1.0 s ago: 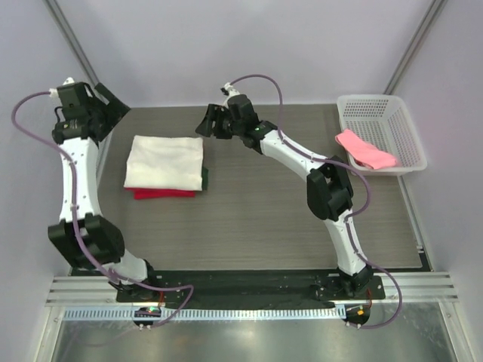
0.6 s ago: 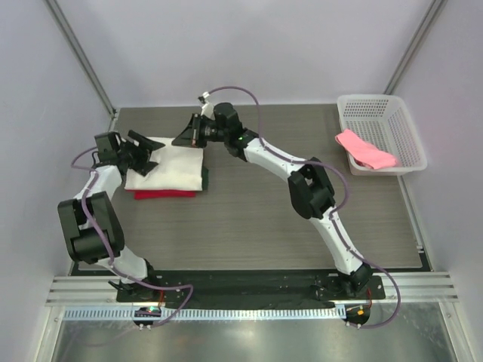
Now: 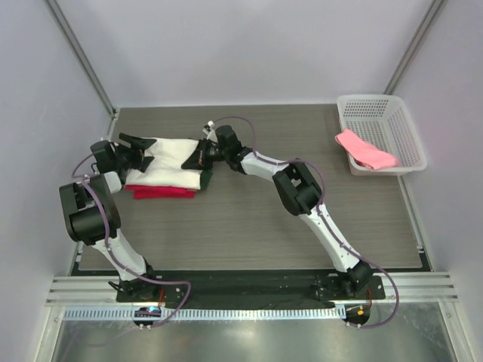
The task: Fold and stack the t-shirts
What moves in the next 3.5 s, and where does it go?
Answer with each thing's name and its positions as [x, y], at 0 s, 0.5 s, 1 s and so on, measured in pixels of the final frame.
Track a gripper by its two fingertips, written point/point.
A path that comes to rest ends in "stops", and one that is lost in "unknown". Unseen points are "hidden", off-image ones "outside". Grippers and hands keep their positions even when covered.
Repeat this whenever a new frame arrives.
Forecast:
folded white t-shirt: [165, 163] [164, 165] [164, 165] [164, 165] [162, 165] [125, 175] [122, 177] [120, 178]
folded red t-shirt: [164, 172] [164, 173] [164, 173] [164, 173] [163, 173] [128, 182] stops
folded dark green t-shirt: [172, 167] [172, 167] [172, 167] [172, 167] [171, 168] [138, 178] hidden hidden
robot's left gripper: [152, 157]/[154, 140] [123, 152]/[127, 134] [158, 128]/[174, 115] [203, 141]/[225, 136] [207, 164]/[228, 163] [172, 176]/[192, 169] [186, 185]/[210, 180] [191, 192]/[213, 189]
robot's right gripper: [183, 167]/[183, 167] [202, 149]/[203, 149] [260, 129]/[270, 132] [300, 147]/[319, 154] [312, 153]/[333, 160] [308, 160]/[331, 167] [313, 179]/[337, 189] [307, 189]/[329, 196]

